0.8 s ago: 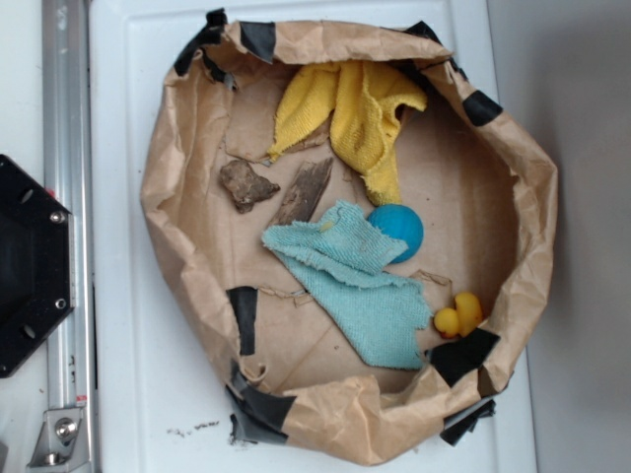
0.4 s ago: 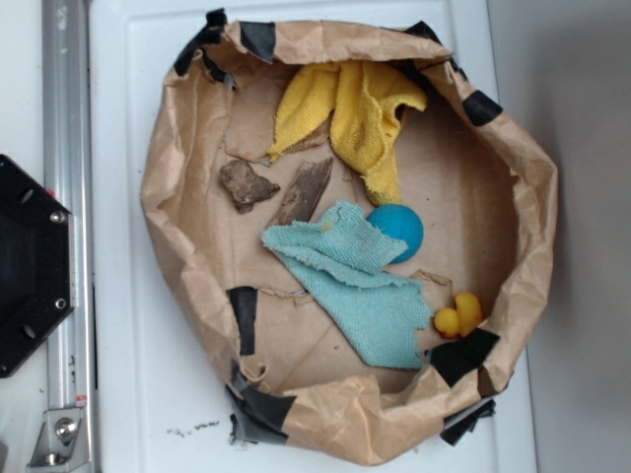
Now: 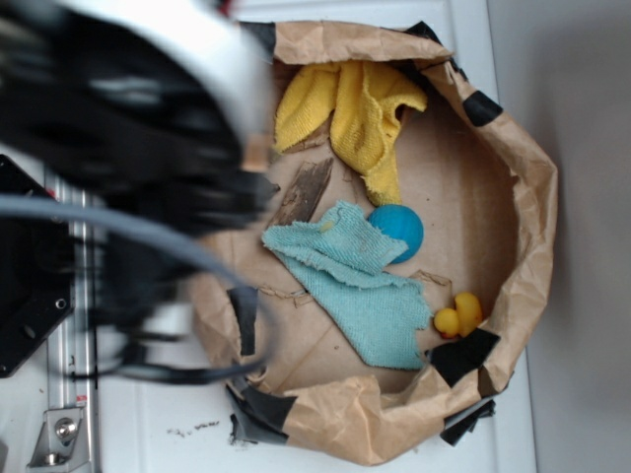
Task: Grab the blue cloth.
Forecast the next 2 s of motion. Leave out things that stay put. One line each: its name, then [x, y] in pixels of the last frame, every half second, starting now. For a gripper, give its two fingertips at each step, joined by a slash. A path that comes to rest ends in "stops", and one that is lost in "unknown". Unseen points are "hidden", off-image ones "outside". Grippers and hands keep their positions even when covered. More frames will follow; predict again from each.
black robot gripper: [202, 128]/[173, 296] [270, 150]/[256, 307] [317, 156]/[314, 299] [322, 164]/[318, 290] [323, 192]/[320, 258]

